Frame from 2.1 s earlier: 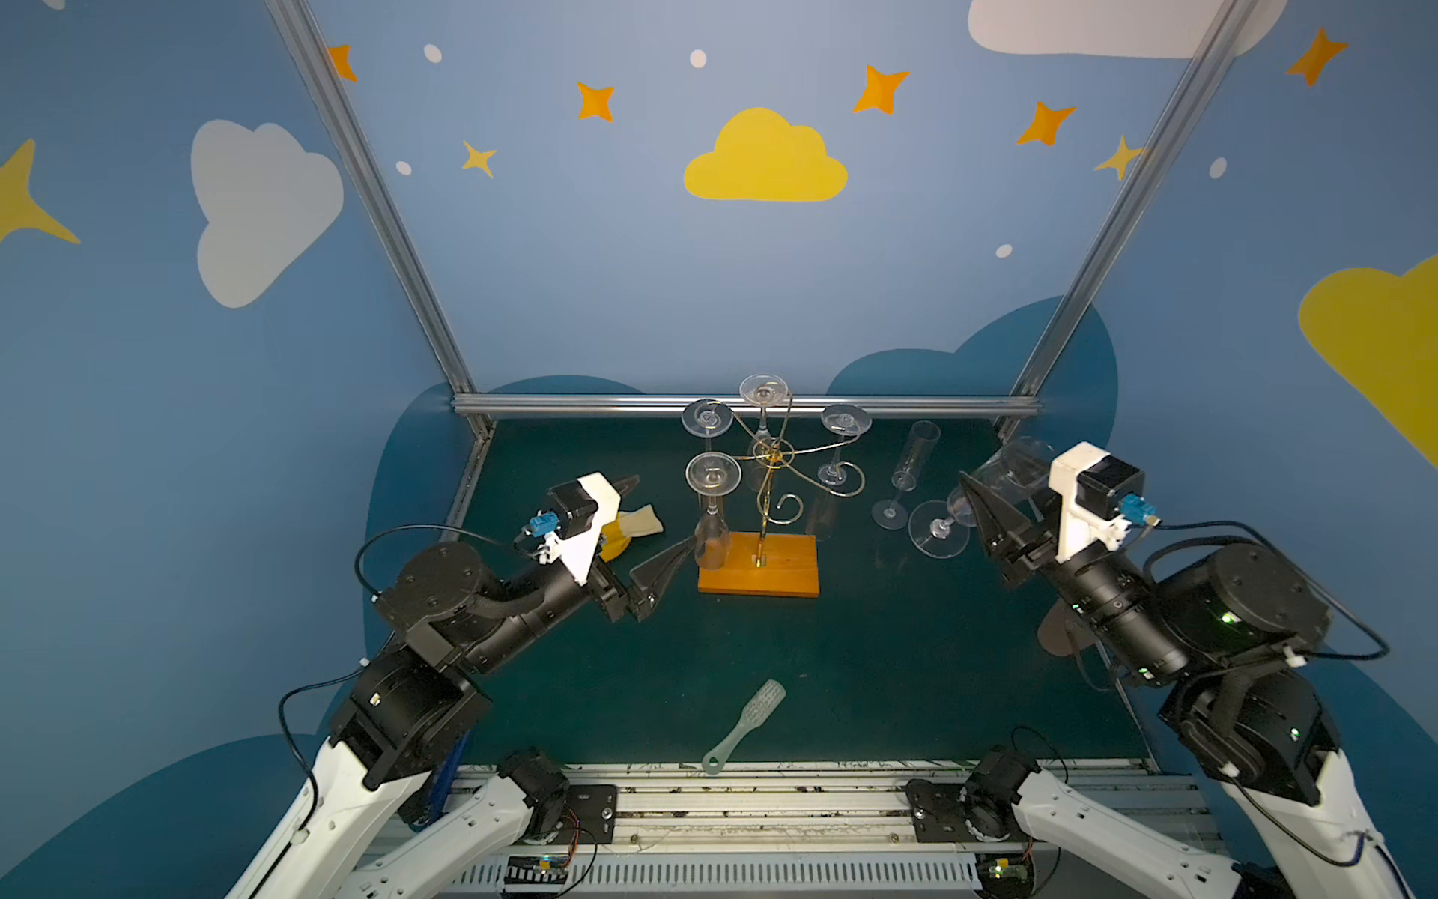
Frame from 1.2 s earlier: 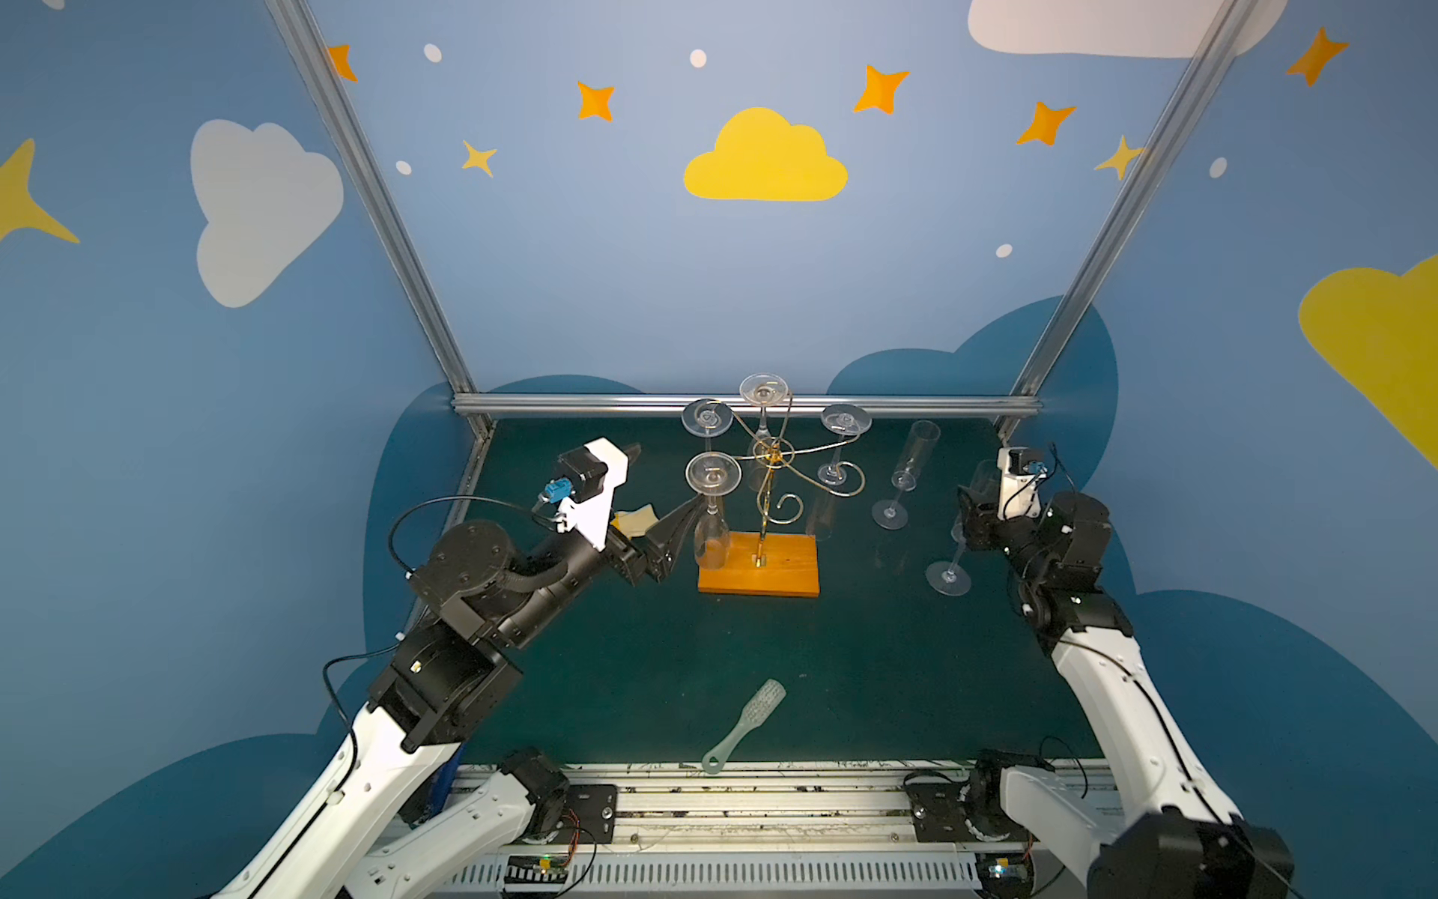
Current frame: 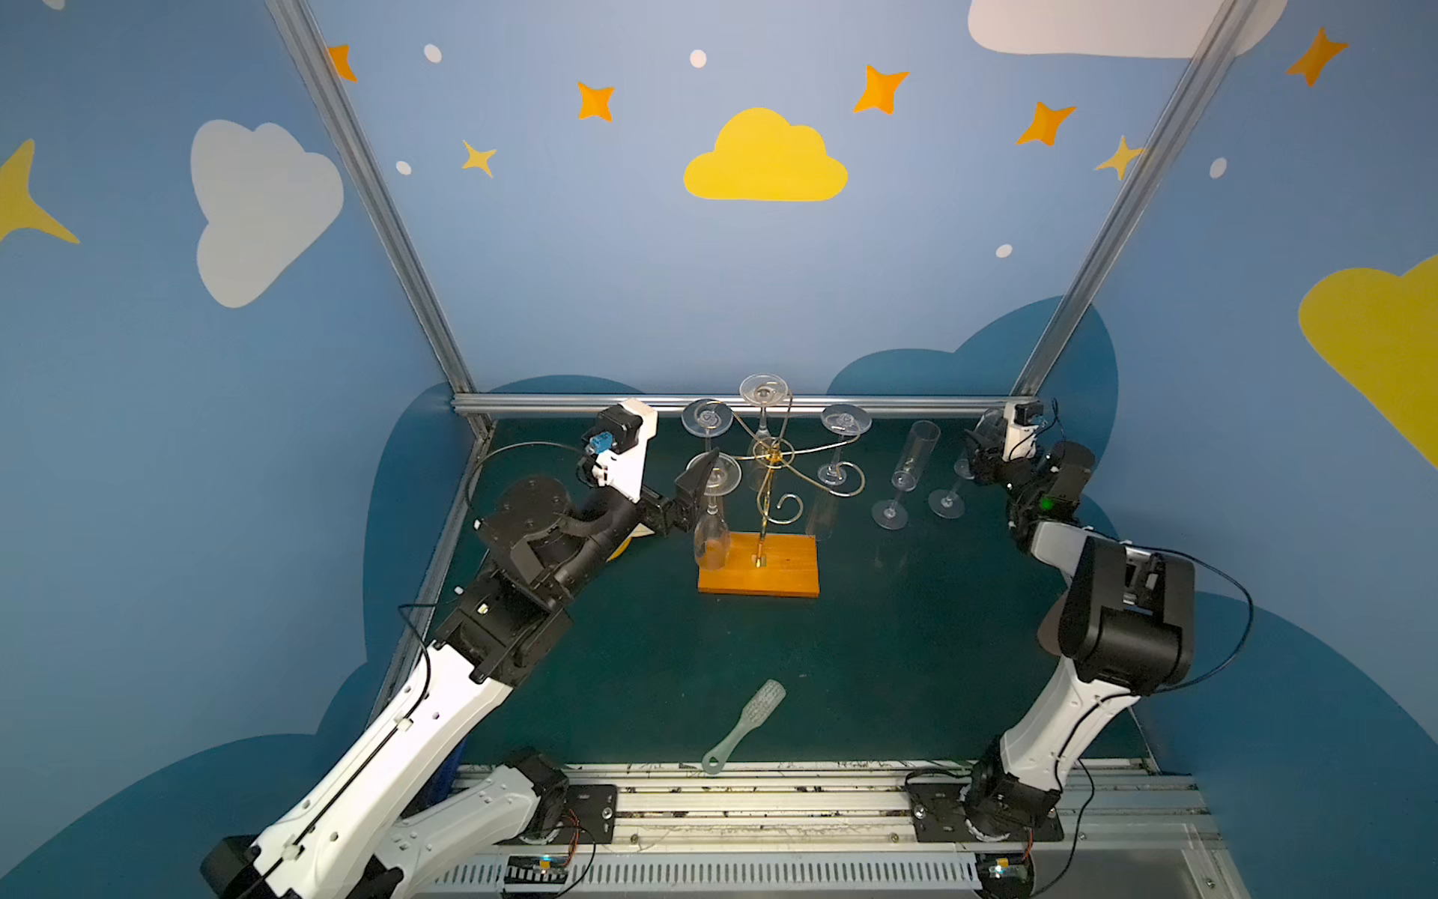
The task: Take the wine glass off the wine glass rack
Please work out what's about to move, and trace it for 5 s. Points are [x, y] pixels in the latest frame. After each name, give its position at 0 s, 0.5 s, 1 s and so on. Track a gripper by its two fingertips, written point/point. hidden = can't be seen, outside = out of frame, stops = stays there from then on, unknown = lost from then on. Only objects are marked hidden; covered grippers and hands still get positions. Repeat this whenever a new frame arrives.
left gripper: [661, 416]/[719, 449] [656, 416]/[717, 445] [649, 418]/[710, 447] [607, 430]/[670, 451] [630, 467]/[656, 480] [673, 484]/[675, 496] [696, 481]/[699, 491] stops
right gripper: [966, 432]/[998, 429] [962, 436]/[998, 432] [946, 447]/[993, 436] [975, 436]/[1018, 428] [984, 472]/[1000, 491] [968, 510]/[963, 542] [950, 525]/[939, 549] [944, 530]/[935, 554] stops

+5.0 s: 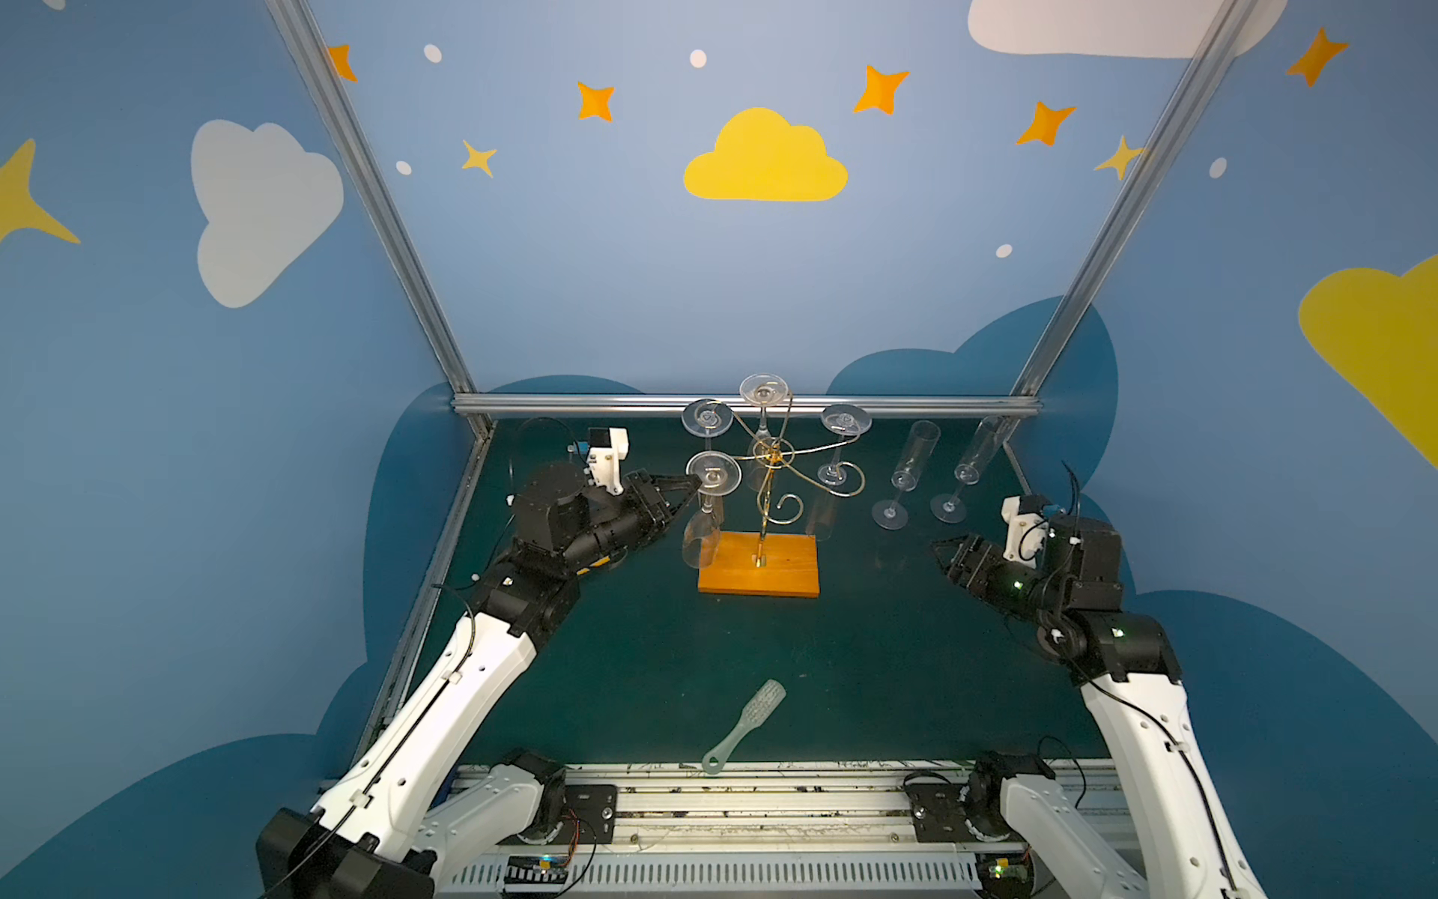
clear tulip-shaped wine glass: [705, 512] [714, 512] [711, 513] [708, 511] [716, 487] [709, 482] [700, 482] [710, 482] [723, 488] [728, 504] [706, 537]
left gripper: [699, 476]/[699, 483] [699, 476]/[699, 483] [701, 476]/[701, 483] [701, 473]/[701, 480] [700, 469]/[700, 476] [691, 465]/[691, 472] [684, 463]/[684, 469] [696, 458]/[696, 465] [709, 465]/[709, 472] [711, 485]/[711, 492] [685, 529]/[685, 535]

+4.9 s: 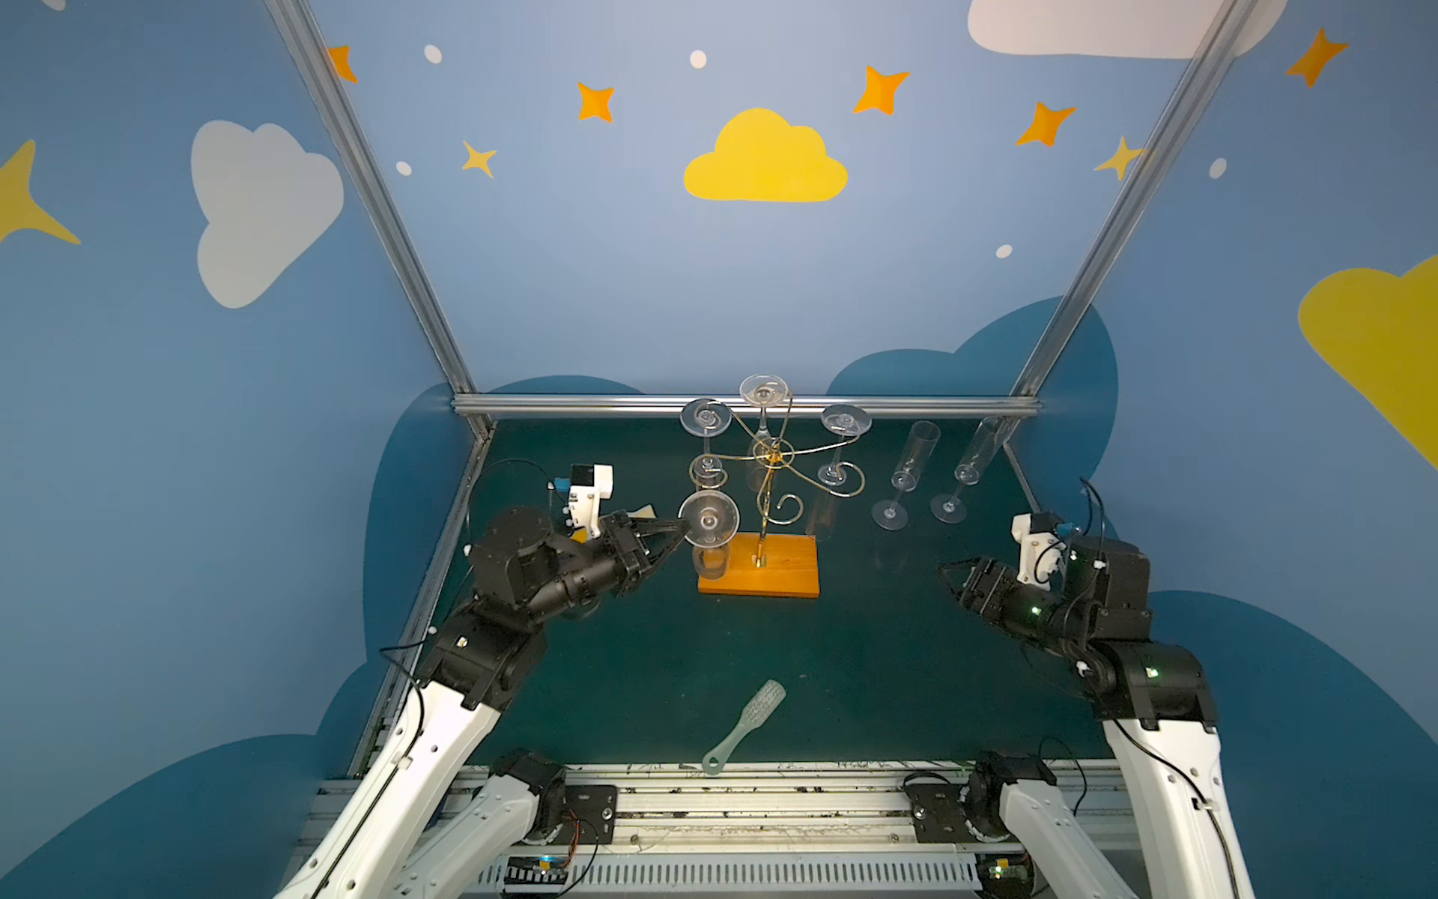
clear tulip-shaped wine glass: [710, 533] [688, 555] [670, 554] [658, 538] [657, 521] [660, 518] [653, 510] [664, 478] [699, 450] [700, 456] [701, 463]
left gripper: [690, 521]/[690, 528] [667, 557]/[667, 564] [653, 569]/[653, 575] [641, 568]/[641, 574] [636, 565]/[636, 571] [638, 566]/[638, 573] [637, 564]/[643, 579] [626, 548]/[656, 585] [630, 515]/[667, 555] [665, 476]/[689, 504] [700, 438]/[712, 453]
right gripper: [939, 564]/[939, 571] [939, 555]/[937, 562] [909, 547]/[907, 563] [784, 538]/[782, 549] [693, 516]/[693, 527] [649, 521]/[649, 532] [637, 529]/[637, 538] [660, 513]/[660, 522] [699, 491]/[699, 500] [706, 498]/[706, 507] [712, 505]/[712, 514]

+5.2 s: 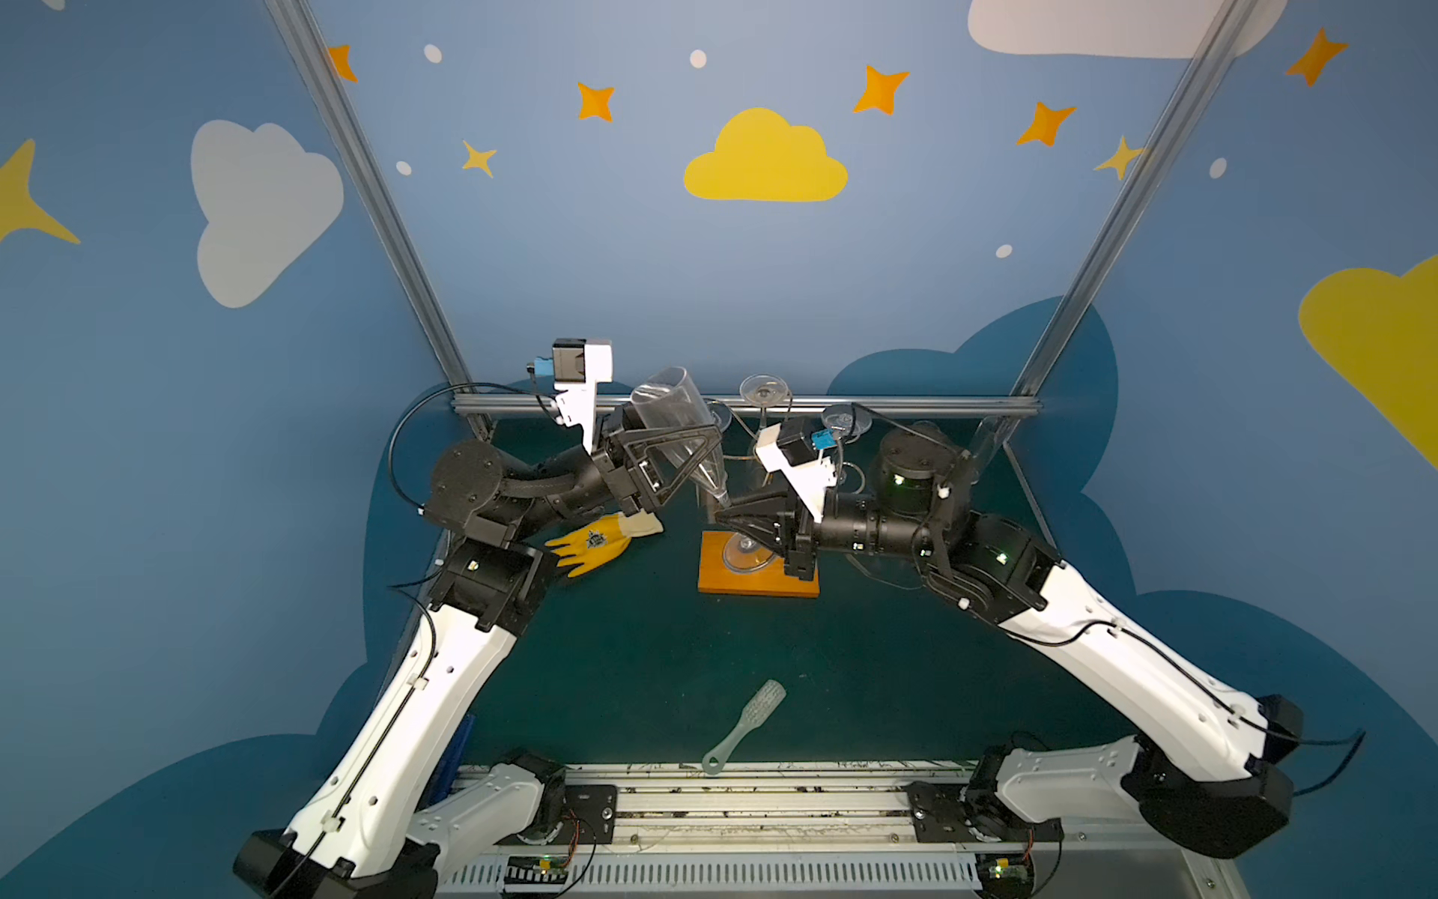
clear tulip-shaped wine glass: [701, 465] [684, 476] [655, 509] [613, 560] [603, 571] [614, 553] [630, 530] stops
left gripper: [712, 425]/[719, 436] [699, 431]/[709, 441] [668, 470]/[683, 479] [614, 523]/[640, 528] [589, 531]/[622, 533] [603, 517]/[635, 517] [619, 501]/[650, 501] [626, 497]/[658, 497] [623, 498]/[663, 499] [617, 499]/[669, 501] [609, 499]/[665, 500]
right gripper: [715, 508]/[715, 517] [724, 497]/[713, 531] [791, 475]/[757, 535] [891, 468]/[839, 521] [909, 481]/[860, 531] [895, 485]/[845, 531] [898, 483]/[846, 528] [907, 479]/[858, 526] [916, 481]/[866, 527] stops

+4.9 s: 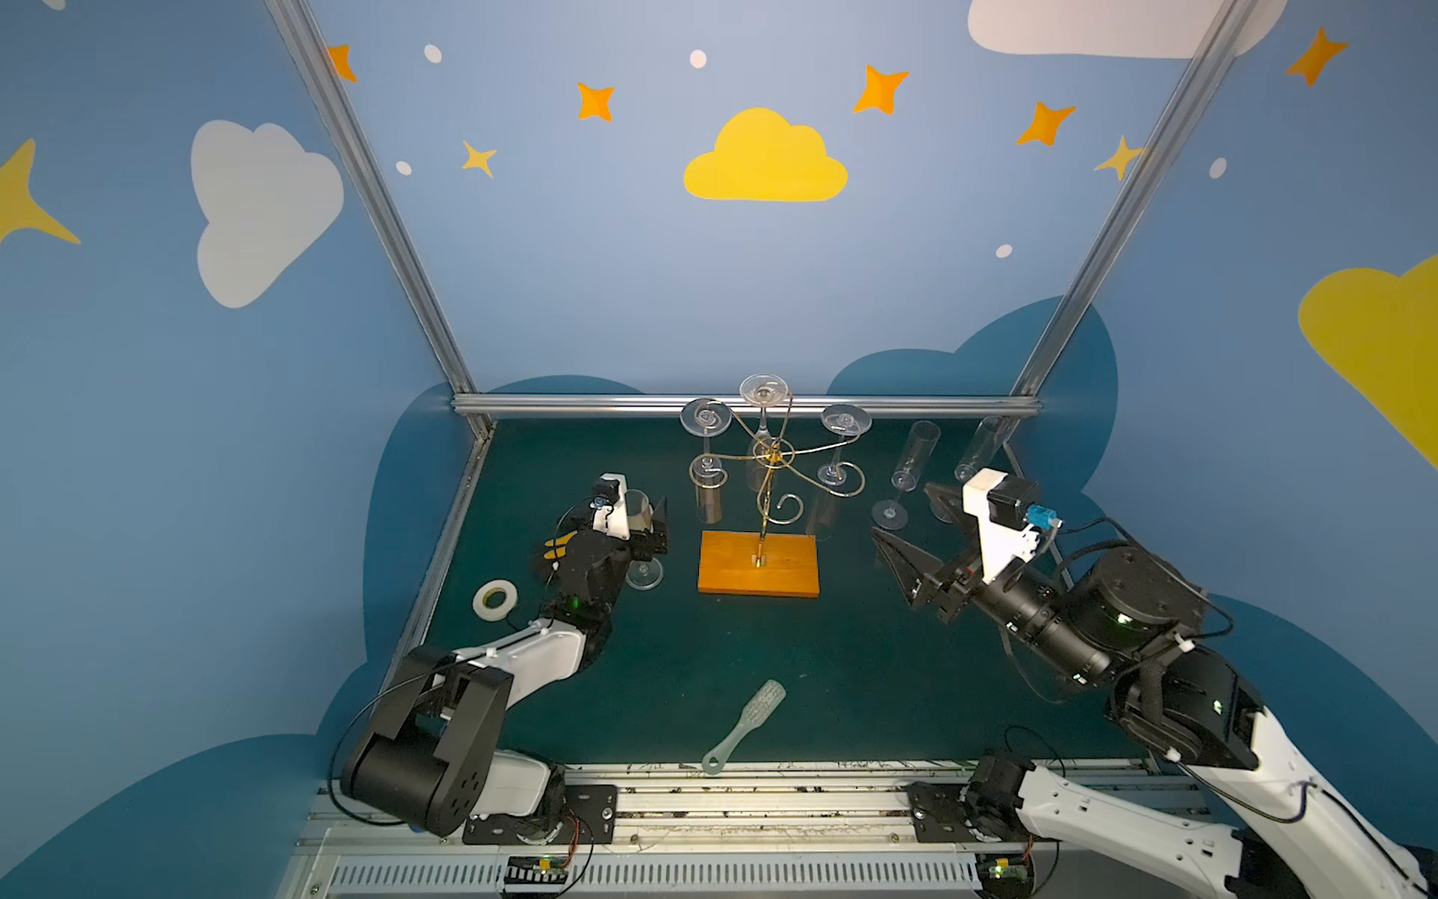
left gripper: [611, 499]/[667, 499] [595, 501]/[652, 503] [569, 505]/[627, 505] [561, 510]/[620, 513] [557, 516]/[617, 523] [554, 522]/[614, 533] [550, 530]/[610, 539] [547, 539]/[607, 544] [544, 547]/[603, 550] stops
right gripper: [923, 483]/[872, 530] [923, 483]/[872, 530] [920, 479]/[866, 525] [912, 457]/[876, 496] [904, 429]/[889, 460] [896, 401]/[903, 425] [882, 398]/[891, 417] [866, 401]/[873, 417] [850, 404]/[855, 416] stops

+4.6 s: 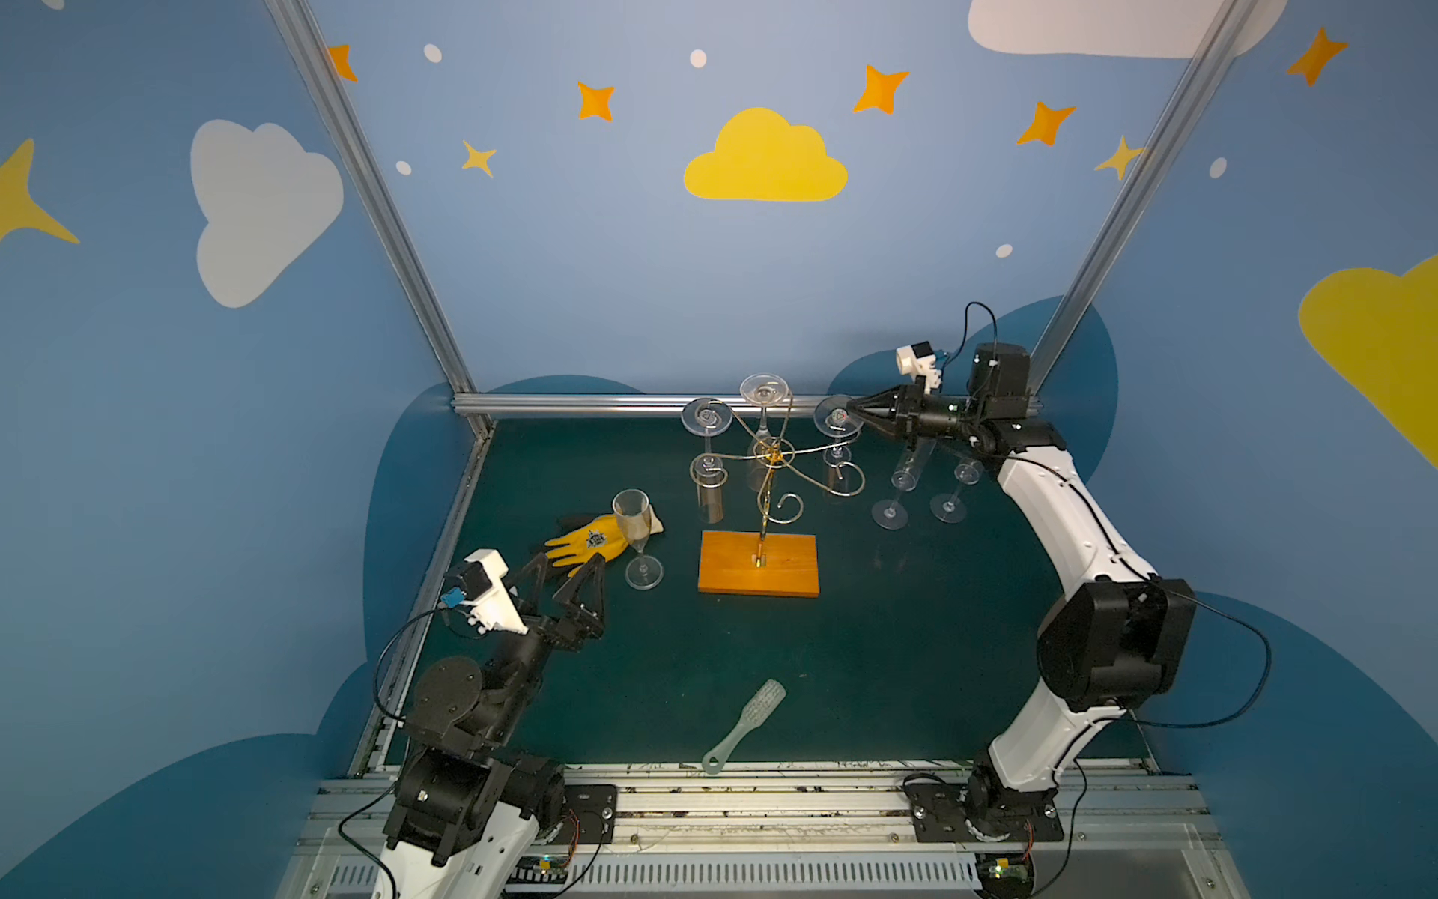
clear champagne flute: [836, 447] [841, 455] [846, 464] [831, 444] [811, 418] [850, 375] [876, 356] [827, 400] [745, 450] stops
left gripper: [544, 555]/[602, 555] [545, 556]/[603, 555] [546, 557]/[604, 555] [546, 558]/[604, 557] [546, 560]/[604, 560] [581, 511]/[630, 519] [640, 467]/[673, 480] [728, 463]/[733, 473] [776, 489]/[780, 498] stops
right gripper: [847, 402]/[847, 409] [856, 403]/[856, 410] [865, 404]/[865, 411] [848, 386]/[848, 392] [825, 362]/[825, 369] [859, 347]/[859, 355] [876, 373]/[876, 382] [813, 508]/[813, 517] [743, 577]/[742, 586] [753, 564]/[755, 573] [757, 546]/[757, 582]

